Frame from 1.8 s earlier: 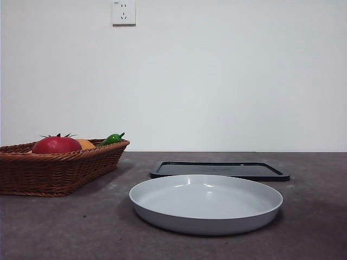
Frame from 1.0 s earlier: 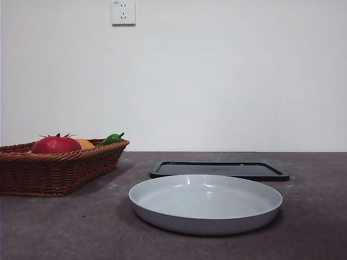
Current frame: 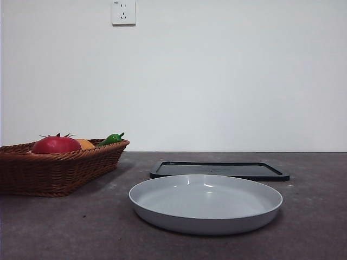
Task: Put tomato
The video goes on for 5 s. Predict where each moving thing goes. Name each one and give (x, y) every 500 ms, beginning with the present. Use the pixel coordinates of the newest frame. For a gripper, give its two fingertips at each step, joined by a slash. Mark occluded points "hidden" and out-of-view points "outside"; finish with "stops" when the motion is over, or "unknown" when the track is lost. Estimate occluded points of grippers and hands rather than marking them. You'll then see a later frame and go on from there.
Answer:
red tomato: (56, 157) (56, 157) (56, 157) (56, 157) (56, 157) (56, 157) (56, 157) (77, 103) (148, 92) (194, 146) (198, 177)
left gripper: outside outside outside outside (33, 114)/(72, 104) (43, 145)/(81, 138) (46, 156)/(80, 154) (67, 105)/(99, 100) (135, 94)/(171, 85) (180, 143)/(218, 142) (184, 170)/(225, 176)

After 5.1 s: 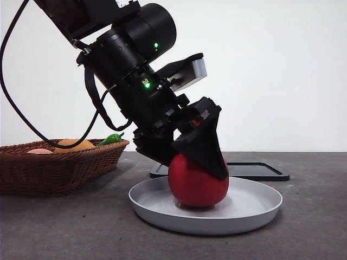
red tomato: (198, 179) (199, 179) (200, 179) (200, 179) (200, 179) (200, 179) (200, 179) (200, 179) (194, 133) (209, 98) (215, 121)
left gripper: (184, 172)/(226, 178) (183, 141)/(224, 138) (123, 83)/(161, 61) (43, 42)/(71, 8) (18, 33)/(42, 0) stops
right gripper: outside outside outside (301, 0)/(325, 36) (262, 17)/(289, 51) (211, 72)/(245, 96) (179, 134)/(221, 143) (174, 171)/(218, 168) (170, 132)/(212, 129) (189, 96)/(225, 97) (198, 120)/(230, 120)

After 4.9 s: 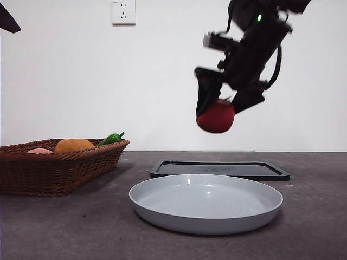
red tomato: (215, 116) (214, 135) (213, 153) stops
right gripper: (198, 115)/(230, 114) (198, 134)/(229, 133) (197, 153)/(227, 151) (198, 156)/(229, 153) (195, 155)/(229, 155) (199, 137)/(235, 139) (209, 78)/(246, 87) (235, 20)/(271, 28) outside (346, 5)/(343, 41) (326, 2)/(338, 42)

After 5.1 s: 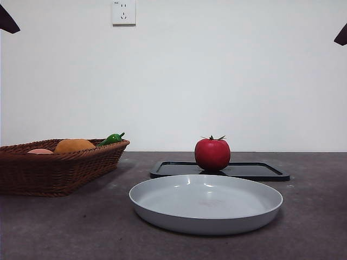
left gripper: (18, 32)/(41, 0) (27, 12)/(51, 0) (31, 4)/(55, 0) (31, 4)/(55, 0) (31, 4)/(55, 0) outside outside outside outside outside outside
right gripper: (317, 0)/(336, 42) (288, 0)/(310, 14) (276, 0)/(300, 2) stops

